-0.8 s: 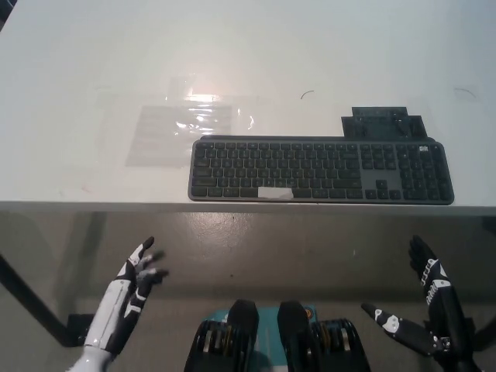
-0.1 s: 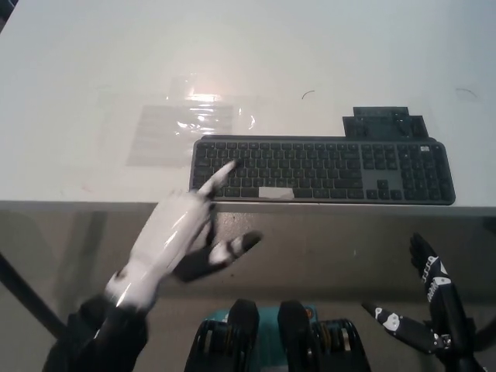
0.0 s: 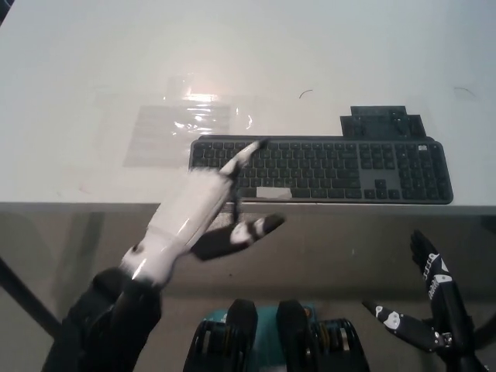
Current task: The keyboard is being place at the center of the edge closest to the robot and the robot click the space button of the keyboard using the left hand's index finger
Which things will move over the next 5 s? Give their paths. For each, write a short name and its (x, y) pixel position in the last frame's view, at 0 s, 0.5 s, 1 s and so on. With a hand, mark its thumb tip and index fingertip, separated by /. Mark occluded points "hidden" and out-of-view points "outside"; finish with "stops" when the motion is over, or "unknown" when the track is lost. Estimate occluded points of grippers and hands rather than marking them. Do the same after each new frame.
left robot hand: (284, 219)/(268, 140) (285, 199)/(269, 146) (285, 188)/(268, 158) (288, 202)/(271, 180) (294, 204)/(277, 182) (295, 196)/(278, 177) (297, 181)/(279, 166) (300, 202)/(284, 179) (310, 204)/(309, 153) (217, 296)/(261, 196) (186, 324)/(217, 254)
right robot hand: (363, 302)/(417, 232) (363, 298)/(415, 226) (363, 295)/(414, 222) (362, 294)/(414, 220) (362, 290)/(413, 217) (361, 286)/(411, 214) (357, 281)/(408, 207) (353, 273)/(403, 199) (353, 278)/(401, 204) (353, 280)/(400, 206) (350, 284)/(397, 210)

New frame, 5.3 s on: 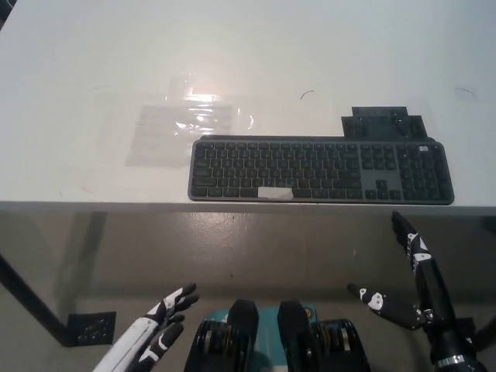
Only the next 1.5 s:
left robot hand: (181, 326)/(195, 287) (171, 313)/(181, 283) (171, 310)/(181, 280) (154, 294)/(157, 262)
right robot hand: (349, 287)/(394, 212) (349, 288)/(395, 215) (349, 288)/(395, 215) (353, 310)/(400, 237)

